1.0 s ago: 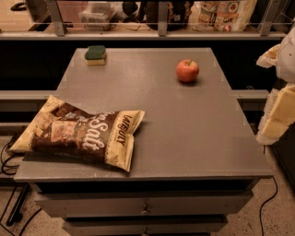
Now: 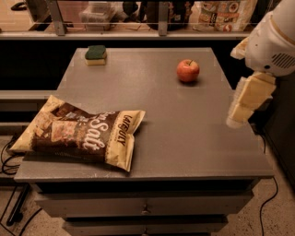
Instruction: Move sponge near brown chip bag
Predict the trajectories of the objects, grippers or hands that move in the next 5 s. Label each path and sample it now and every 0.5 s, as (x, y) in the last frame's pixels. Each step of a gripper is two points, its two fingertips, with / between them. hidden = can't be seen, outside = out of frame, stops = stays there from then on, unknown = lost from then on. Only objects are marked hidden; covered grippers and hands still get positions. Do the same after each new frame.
robot gripper: (232, 124)/(233, 54) (205, 108)/(209, 45) (177, 95)/(185, 39) (164, 87)/(176, 37) (151, 78)/(167, 35) (132, 73)/(147, 37) (117, 68)/(131, 37) (112, 67)/(125, 37) (106, 68)/(119, 38) (96, 68)/(109, 40) (85, 69)/(98, 42)

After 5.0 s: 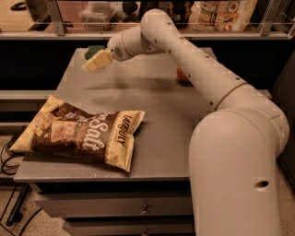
green and yellow sponge: (95, 55) (95, 55) (95, 55) (95, 55) (92, 56) (91, 53) (87, 47) (81, 50) (82, 54) (86, 71) (90, 83)
robot gripper: (85, 69)/(98, 42) (81, 68)/(93, 44) (79, 67)/(92, 46) (80, 66)/(91, 48) (84, 64)/(89, 53) (83, 62)/(88, 51) (80, 57)/(85, 47) (78, 61)/(82, 48) (83, 66)/(86, 51) (90, 82)/(90, 67) (94, 94)/(94, 79)

